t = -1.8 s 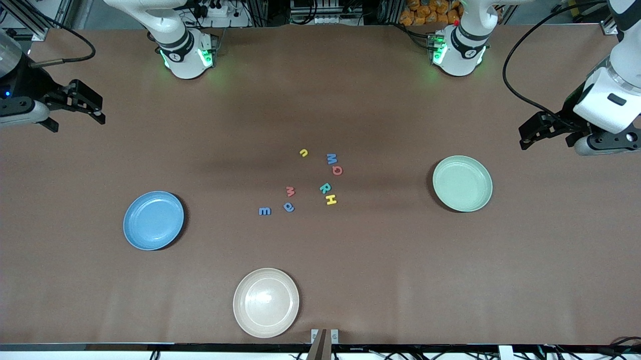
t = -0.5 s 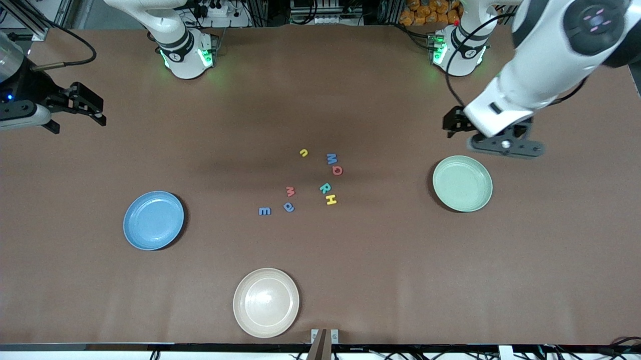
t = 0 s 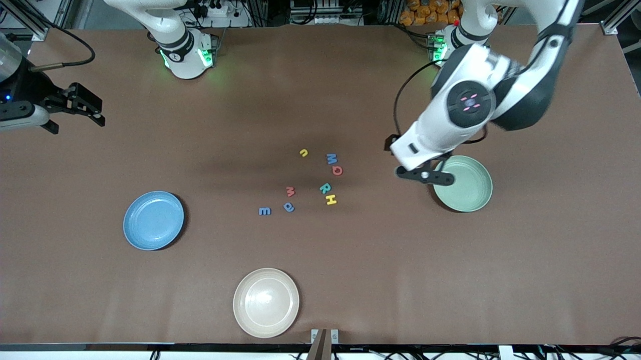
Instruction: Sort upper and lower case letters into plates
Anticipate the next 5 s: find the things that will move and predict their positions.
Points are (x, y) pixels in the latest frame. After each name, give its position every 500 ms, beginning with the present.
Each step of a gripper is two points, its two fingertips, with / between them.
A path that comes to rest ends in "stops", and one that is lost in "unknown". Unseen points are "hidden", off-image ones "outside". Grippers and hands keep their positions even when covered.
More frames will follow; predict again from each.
robot's left gripper: (393, 153)/(426, 158) (354, 159)/(384, 160) (338, 159)/(366, 157) (321, 155)/(347, 151) (319, 162)/(344, 156) (319, 165)/(343, 159) (320, 166)/(341, 159) (320, 163)/(341, 156) stops
robot's right gripper: (61, 131)/(103, 124) (80, 151)/(119, 144) (111, 182)/(145, 175) (118, 187)/(151, 180) (118, 187)/(151, 180) (118, 187)/(152, 180) (120, 187)/(153, 180) (120, 187)/(153, 180) (123, 187)/(157, 179) (123, 187)/(157, 179) (138, 190)/(172, 182)

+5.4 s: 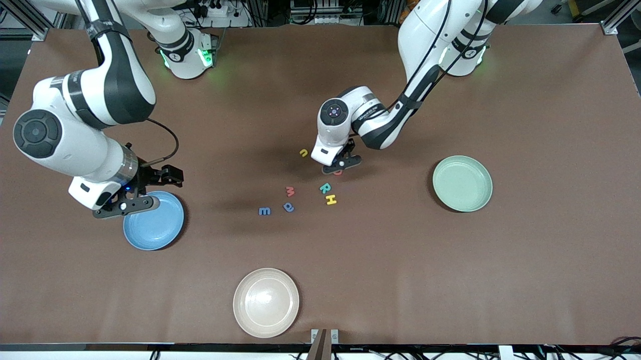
robot's left gripper: (324, 160)/(340, 155) (326, 159)/(335, 156) (327, 160)/(335, 158) (335, 165)/(344, 161) (362, 173)/(371, 170) (390, 178)/(400, 176) (423, 181)/(434, 180) (436, 183)/(446, 183) (443, 184)/(453, 184) (445, 183)/(456, 183) (439, 182)/(465, 183)
robot's right gripper: (147, 191)/(179, 184) (164, 202)/(196, 197) (189, 206)/(219, 206) (195, 209)/(224, 208) (207, 206)/(236, 206) (218, 202)/(247, 201) (220, 204)/(249, 197) (221, 209)/(248, 195) (247, 214)/(269, 196) (243, 225)/(260, 203) (251, 229)/(263, 205)

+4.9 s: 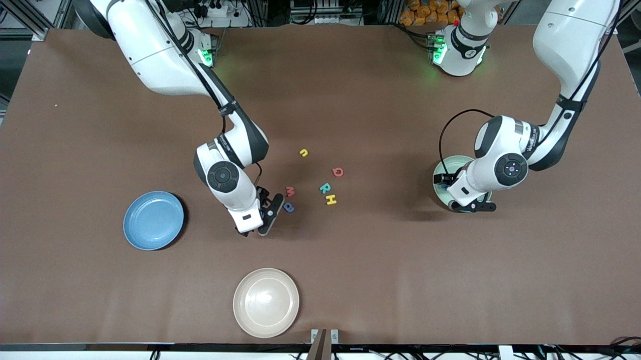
robot's left gripper: (439, 182)/(465, 183) (439, 182)/(466, 183) (436, 182)/(462, 183) (434, 181)/(461, 182) (413, 183)/(440, 183) (402, 184)/(429, 183) (382, 185)/(410, 183) (370, 187)/(398, 185) (345, 185)/(371, 183) (329, 187)/(354, 179) (315, 193)/(333, 176)
robot's right gripper: (251, 229)/(264, 205) (253, 229)/(262, 204) (257, 226)/(265, 202) (261, 223)/(265, 209) (261, 222)/(263, 214) (220, 241)/(224, 233) (160, 230)/(166, 223) (141, 221)/(149, 213) (133, 227)/(154, 206) stops

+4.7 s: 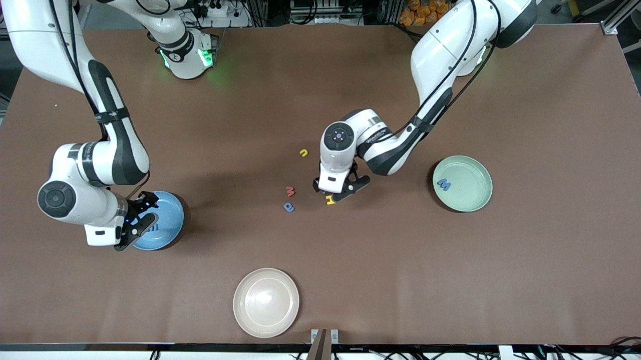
robot's left gripper: (323, 189)/(345, 176) (314, 195)/(330, 177) (318, 199)/(334, 180) (318, 198)/(331, 181) (319, 195)/(327, 186) (319, 194)/(326, 187) (329, 198)/(335, 190) (369, 198)/(377, 190) (435, 193)/(445, 188) (447, 186)/(458, 182) (429, 188)/(454, 181)
robot's right gripper: (133, 227)/(155, 206) (133, 227)/(155, 206) (134, 227)/(156, 206) (135, 227)/(156, 206) (136, 227)/(157, 206) (148, 227)/(169, 205) (174, 226)/(194, 204) (219, 217)/(239, 198) (253, 217)/(273, 198) (277, 214)/(297, 196) (274, 217)/(294, 199)

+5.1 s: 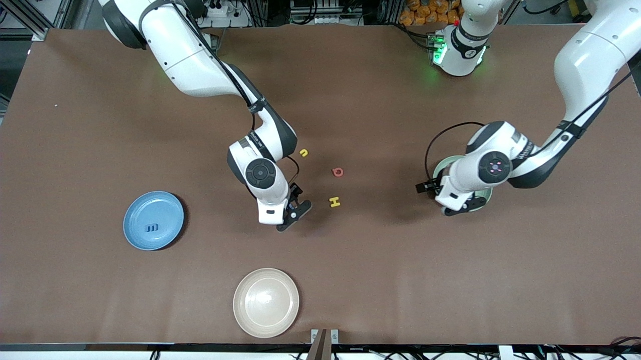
robot's left gripper: (421, 189)/(446, 181) (405, 187)/(430, 179) (384, 190)/(409, 180) (362, 187)/(386, 176) (341, 176)/(364, 164) (326, 170)/(348, 159) (327, 174)/(350, 165) (325, 177)/(348, 168) (324, 176)/(346, 166) (328, 174)/(343, 167) (332, 172)/(340, 169)
robot's right gripper: (274, 216)/(294, 199) (278, 215)/(297, 199) (283, 214)/(289, 209) (271, 220)/(277, 216) (196, 227)/(203, 225) (148, 220)/(157, 218) (135, 222)/(160, 214) (137, 225)/(165, 216) (143, 222)/(170, 212) (149, 221)/(177, 210) (150, 221)/(177, 210)

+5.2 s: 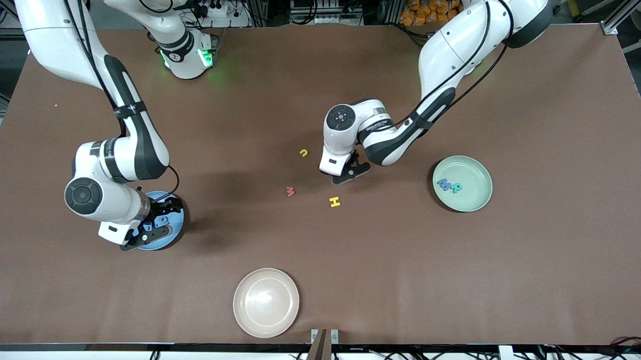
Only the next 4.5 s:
robot's left gripper: (333, 173)/(341, 169) (356, 177)/(365, 173) (397, 183)/(407, 181) (450, 187)/(460, 187) (450, 184)/(470, 184) (422, 185)/(448, 183) (400, 186)/(426, 181) (367, 191)/(393, 187) (345, 197)/(372, 195) (333, 199)/(358, 209)
robot's right gripper: (150, 221)/(177, 210) (164, 219)/(192, 208) (212, 203)/(241, 197) (255, 173)/(283, 174) (270, 155)/(295, 163) (278, 146)/(296, 160) (290, 143)/(306, 159) (295, 144)/(312, 159) (297, 146)/(310, 159) (301, 151)/(306, 156)

